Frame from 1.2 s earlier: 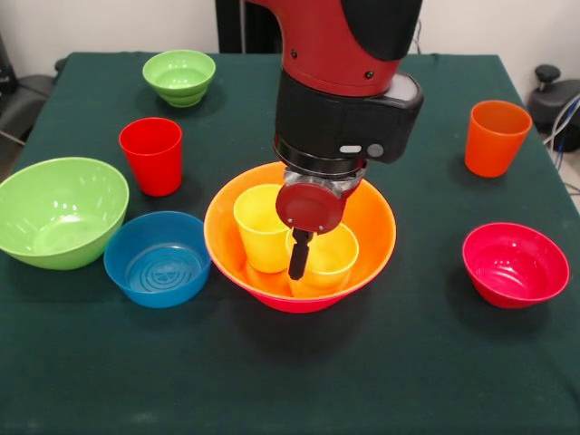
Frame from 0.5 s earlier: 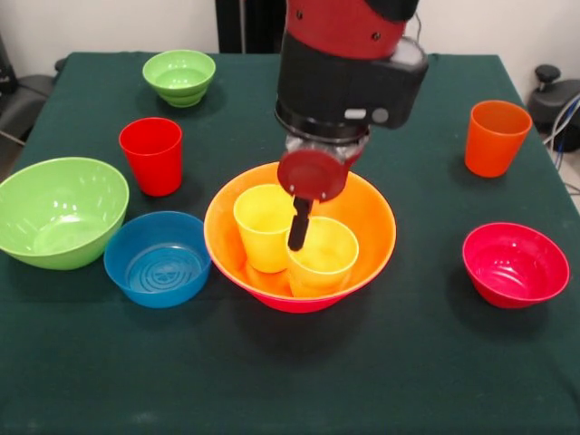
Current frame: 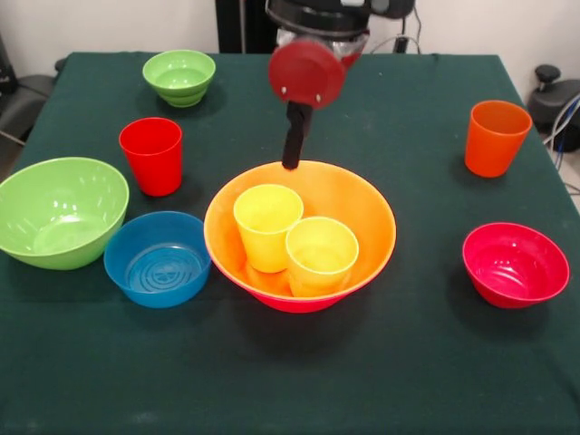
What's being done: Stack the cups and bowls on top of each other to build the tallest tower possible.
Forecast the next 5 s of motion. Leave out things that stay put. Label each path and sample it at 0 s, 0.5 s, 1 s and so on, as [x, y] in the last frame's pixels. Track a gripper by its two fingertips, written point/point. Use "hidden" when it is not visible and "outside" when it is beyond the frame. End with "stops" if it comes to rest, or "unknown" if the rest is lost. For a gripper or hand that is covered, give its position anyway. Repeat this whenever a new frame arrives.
red and black robot gripper: [290, 167]/[301, 132] [310, 156]/[318, 123] [319, 175]/[324, 136] [327, 177]/[330, 138] [351, 169]/[353, 134] [367, 168]/[368, 133] [380, 167]/[380, 132] [394, 166]/[392, 131] [422, 165]/[419, 131] [460, 165]/[454, 132] [465, 173]/[459, 139]

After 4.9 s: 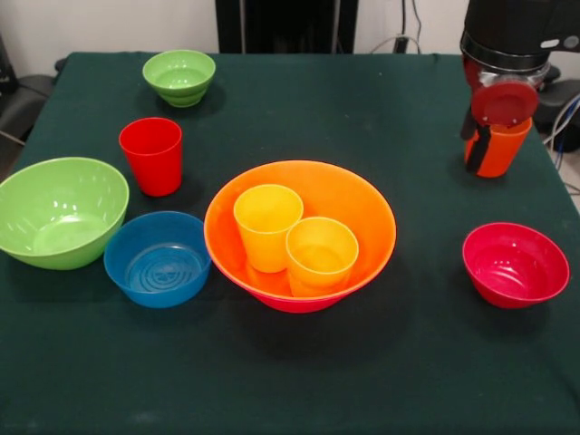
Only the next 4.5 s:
red and black robot gripper: [471, 171]/[465, 138] [439, 180]/[437, 146] [439, 209]/[436, 173] [439, 209]/[439, 171] [439, 188]/[440, 149] [441, 173]/[442, 134] [379, 159]/[389, 122] [286, 139]/[306, 108] [256, 136]/[278, 105] [267, 143]/[288, 111]

